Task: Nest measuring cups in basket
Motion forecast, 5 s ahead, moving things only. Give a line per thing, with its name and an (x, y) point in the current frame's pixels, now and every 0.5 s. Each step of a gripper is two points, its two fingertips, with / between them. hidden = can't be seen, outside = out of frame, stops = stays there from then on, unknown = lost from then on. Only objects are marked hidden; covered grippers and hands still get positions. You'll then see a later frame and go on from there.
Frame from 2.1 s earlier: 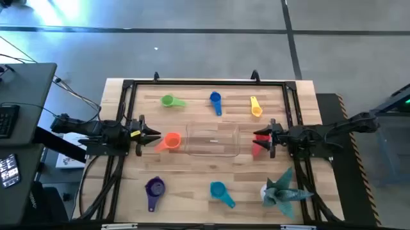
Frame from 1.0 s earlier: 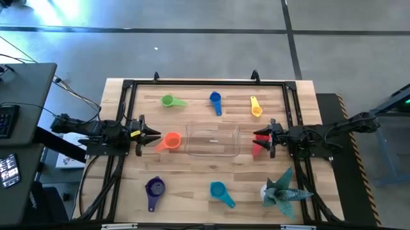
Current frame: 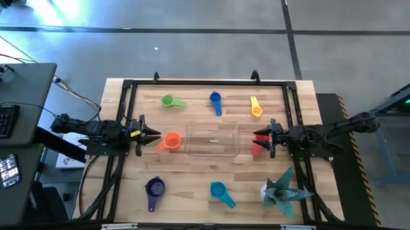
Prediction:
robot's right gripper: (253, 141)/(253, 134) (253, 141)/(253, 134) (253, 141)/(253, 134) (253, 141)/(253, 134) (253, 140)/(253, 134) (253, 133)/(254, 127) (263, 119)/(262, 113) (268, 106)/(270, 101) (267, 105)/(272, 102) (272, 125)/(280, 124) (268, 133)/(277, 132)

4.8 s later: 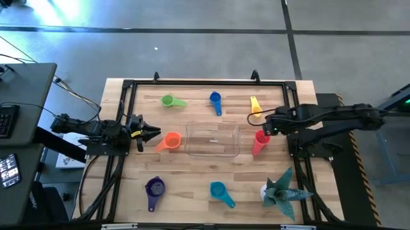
red measuring cup: (261, 141) (261, 141) (261, 141) (260, 142) (258, 137) (255, 131) (252, 125) (231, 133) (204, 144) (193, 166) (193, 177)
robot's right gripper: (271, 131)/(279, 130) (267, 137)/(276, 136) (266, 137)/(274, 136) (265, 139)/(272, 139) (269, 139)/(269, 139) (268, 134)/(268, 134) (262, 121)/(262, 121) (229, 110)/(229, 110) (204, 132)/(204, 132) (196, 159)/(196, 159) (196, 169)/(196, 169)

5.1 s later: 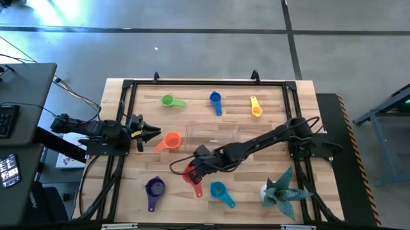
red measuring cup: (193, 178) (196, 180) (197, 181) (197, 185) (197, 187) stops
robot's left gripper: (161, 130)/(161, 133) (161, 130)/(161, 133) (161, 130)/(161, 132) (161, 130)/(161, 133) (161, 130)/(161, 133) (161, 130)/(161, 133) (161, 130)/(161, 133) (161, 130)/(161, 133) (160, 130)/(160, 133) (156, 122)/(156, 125) (158, 121)/(159, 123)
robot's right gripper: (196, 170)/(196, 170) (200, 169)/(200, 169) (200, 172)/(200, 172) (201, 175)/(201, 175) (201, 178)/(201, 178) (200, 180)/(201, 180) (198, 181)/(202, 179) (198, 179)/(202, 177) (193, 167)/(197, 165) (185, 148)/(189, 146) (194, 118)/(197, 115)

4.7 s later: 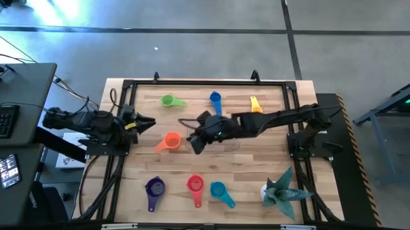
orange measuring cup: (169, 142) (169, 142) (169, 142) (169, 142) (169, 142) (169, 142) (169, 142) (169, 142) (171, 143) (164, 153) (156, 164)
robot's left gripper: (156, 121)/(157, 123) (161, 124)/(162, 125) (164, 126)/(166, 128) (165, 129)/(167, 130) (165, 133)/(167, 134) (164, 133)/(166, 134) (165, 134)/(167, 135) (165, 136)/(167, 137) (167, 140)/(167, 140) (163, 154)/(163, 154) (151, 160)/(151, 160)
robot's right gripper: (187, 138)/(190, 135) (201, 104)/(203, 102) (216, 84)/(219, 81) (221, 88)/(224, 85) (222, 90)/(225, 86) (224, 92)/(226, 88) stops

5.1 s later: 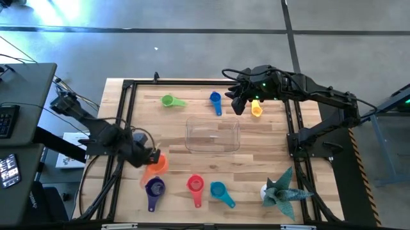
orange measuring cup: (155, 167) (153, 182) (154, 187) stops
robot's left gripper: (150, 163)/(150, 163) (148, 177)/(148, 177) (150, 184)/(150, 184) (148, 183)/(148, 183) (149, 184)/(149, 184) (146, 184)/(147, 184) (147, 184)/(148, 184) (146, 185)/(149, 185) (133, 190)/(136, 191) (138, 195)/(141, 196) (138, 193)/(141, 195)
robot's right gripper: (225, 94)/(228, 90) (227, 94)/(230, 91) (229, 95)/(232, 93) (231, 97)/(235, 94) stops

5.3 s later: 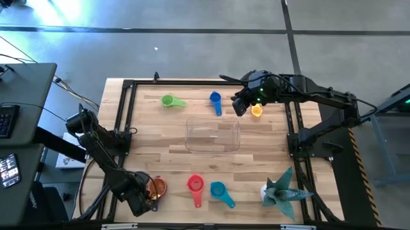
orange measuring cup: (156, 190) (158, 190) (159, 190) (159, 189) (162, 186) (166, 182) (167, 182) (167, 182) (169, 184) stops
purple measuring cup: (157, 192) (160, 191) (161, 190) (161, 189) (165, 185) (168, 181) (169, 180) (169, 180) (170, 181) stops
robot's left gripper: (141, 198)/(144, 199) (148, 199)/(151, 200) (149, 201)/(152, 202) (151, 201)/(154, 202) (158, 196)/(161, 196) (165, 188)/(168, 189) (171, 192)/(174, 193) (172, 191)/(174, 192) (170, 194)/(173, 196) (175, 188)/(178, 190) (175, 188)/(177, 189)
robot's right gripper: (231, 98)/(234, 95) (229, 106)/(232, 103) (214, 148)/(216, 144) (192, 182)/(193, 177) (181, 183)/(183, 178) (179, 176)/(181, 172) (180, 175)/(182, 171) (183, 171)/(186, 167) (184, 172)/(187, 169) (184, 173)/(187, 170) (182, 170)/(185, 167)

